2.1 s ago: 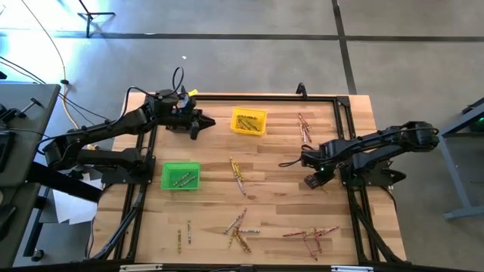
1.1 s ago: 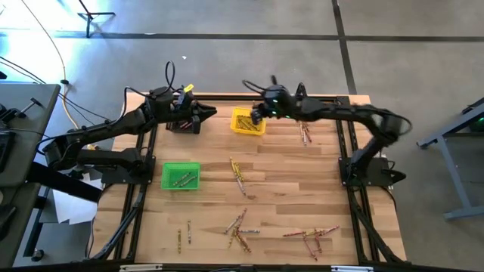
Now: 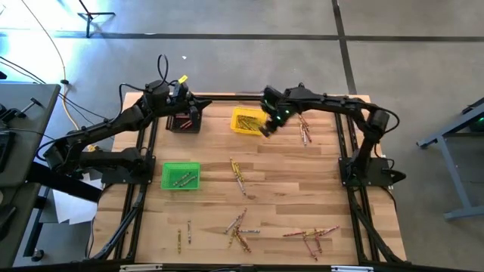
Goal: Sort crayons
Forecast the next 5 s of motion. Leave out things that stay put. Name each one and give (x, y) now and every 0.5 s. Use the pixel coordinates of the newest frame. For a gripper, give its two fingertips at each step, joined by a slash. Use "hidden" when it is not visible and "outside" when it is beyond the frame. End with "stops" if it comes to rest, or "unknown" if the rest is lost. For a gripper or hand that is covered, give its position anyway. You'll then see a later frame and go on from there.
yellow crayon: (315, 232) (315, 232) (315, 232) (315, 232) (315, 232) (315, 232) (314, 232) (313, 232) (310, 227) (307, 223) (307, 223)
robot's left gripper: (210, 99)/(212, 101) (210, 98)/(211, 100) (211, 101)/(212, 102) (217, 121)/(217, 123) (218, 126)/(219, 127) (218, 123)/(219, 125) (218, 124)/(219, 125) (218, 124)/(219, 125) (218, 123)/(219, 124) stops
robot's right gripper: (268, 131)/(272, 128) (303, 179)/(308, 176) (325, 218)/(330, 214) (334, 223)/(333, 216) (332, 232)/(330, 226) (334, 233)/(332, 227) (333, 230)/(331, 224) (327, 224)/(327, 222) (322, 221)/(322, 220) (320, 211)/(320, 210) (295, 161)/(296, 160)

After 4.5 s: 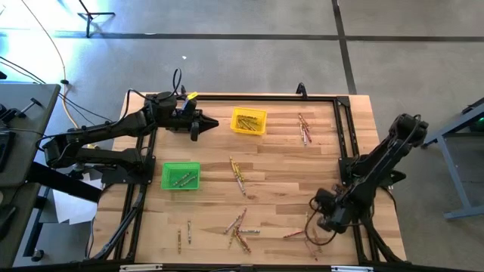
red crayon: hidden hidden hidden (250, 112) (239, 110) (231, 109) (231, 108) (231, 108) (189, 119) (189, 123) hidden
robot's left gripper: (218, 123)/(219, 124) (218, 119)/(219, 121) (224, 114)/(224, 115) (234, 111)/(234, 114) (234, 107)/(234, 113) (233, 104)/(234, 110) (232, 103)/(233, 105) (231, 102)/(231, 103) (191, 106)/(191, 107) (182, 108)/(184, 109) (195, 119)/(196, 121)
robot's right gripper: (320, 211)/(320, 210) (295, 161)/(296, 160) (271, 119)/(272, 119) (250, 116)/(250, 116) (239, 113)/(240, 113) (231, 113)/(232, 112) (231, 113)/(231, 112) (231, 115)/(234, 111) (242, 122)/(247, 119) (246, 120)/(250, 116) (269, 139)/(274, 135)

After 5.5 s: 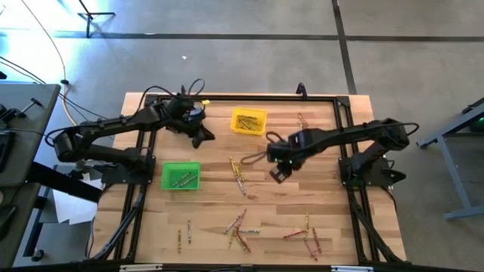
yellow crayon: (307, 223) (307, 223) hidden hidden hidden hidden (278, 176) (260, 159) (251, 150) (246, 144) (245, 140)
robot's left gripper: (214, 137)/(215, 138) (219, 155)/(219, 157) (218, 176)/(217, 178) (220, 181)/(220, 183) (221, 178)/(221, 180) (225, 168)/(225, 170) (235, 150)/(235, 153) (241, 154)/(241, 157) (242, 147)/(241, 153) (249, 143)/(249, 149) (250, 135)/(251, 141)
robot's right gripper: (284, 172)/(289, 168) (290, 197)/(296, 194) (299, 223)/(306, 223) (303, 226)/(310, 226) (303, 226)/(309, 226) (305, 222)/(306, 221) (283, 187)/(283, 187) (258, 160)/(258, 159) (249, 155)/(249, 155) (243, 147)/(244, 147) (246, 146)/(246, 146)

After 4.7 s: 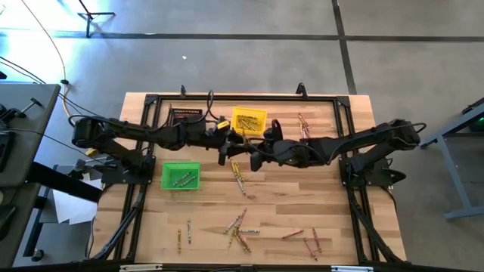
yellow crayon: (245, 141) (245, 140) (245, 138) (243, 124) (247, 117) (249, 120) stops
robot's left gripper: (251, 141)/(251, 148) (250, 133)/(250, 138) (250, 133)/(250, 134) (244, 117)/(245, 117) (246, 110)/(247, 111) (255, 113)/(256, 115) (250, 139)/(249, 141) (240, 171)/(239, 173) (239, 186)/(238, 188) (239, 193)/(237, 195) (240, 193)/(238, 195)
robot's right gripper: (245, 146)/(245, 146) (246, 147)/(246, 147) (246, 142)/(248, 141) (262, 139)/(265, 136) (270, 139)/(274, 136) (284, 151)/(289, 149) (287, 198)/(292, 197) (294, 240)/(300, 239) (309, 254)/(315, 253) (309, 250)/(313, 248) (309, 253)/(309, 252)

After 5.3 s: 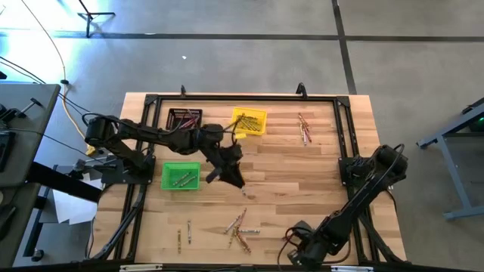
pink crayon: hidden hidden hidden (289, 110) (274, 107) (266, 105) (265, 106) hidden hidden hidden (192, 121)
robot's left gripper: (244, 185)/(242, 187) (255, 154)/(254, 156) (261, 118)/(260, 124) (265, 106)/(266, 112) (265, 106)/(267, 112) (265, 108)/(267, 113) (266, 111)/(266, 112) (264, 109)/(264, 109) (202, 113)/(203, 113) (184, 121)/(184, 121) (184, 122)/(187, 124)
robot's right gripper: (302, 255)/(302, 255) (285, 193)/(285, 193) (298, 137)/(298, 137) (289, 110)/(289, 110) (274, 102)/(274, 102) (264, 108)/(265, 107) (264, 108)/(264, 108) (269, 111)/(272, 109) (279, 117)/(283, 114) (281, 113)/(285, 111) (286, 117)/(290, 115)

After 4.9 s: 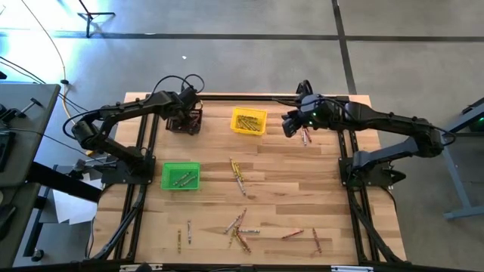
yellow crayon: hidden hidden (304, 122) hidden hidden hidden (304, 122) (304, 122) hidden hidden (253, 121)
robot's left gripper: (183, 121)/(186, 123) (209, 115)/(212, 117) (226, 108)/(228, 111) (223, 108)/(225, 110) (223, 108)/(225, 110) (223, 109)/(225, 111) (223, 108)/(225, 111) (223, 108)/(225, 111) (215, 115)/(217, 118) (205, 125)/(207, 128) (209, 122)/(211, 125)
robot's right gripper: (283, 116)/(287, 113) (311, 122)/(316, 120) (295, 139)/(300, 139) (289, 145)/(294, 143) (297, 130)/(302, 128) (298, 127)/(303, 125) (295, 127)/(300, 126) (295, 129)/(297, 128) (291, 127)/(291, 127) (260, 104)/(260, 104) (254, 106)/(254, 106)

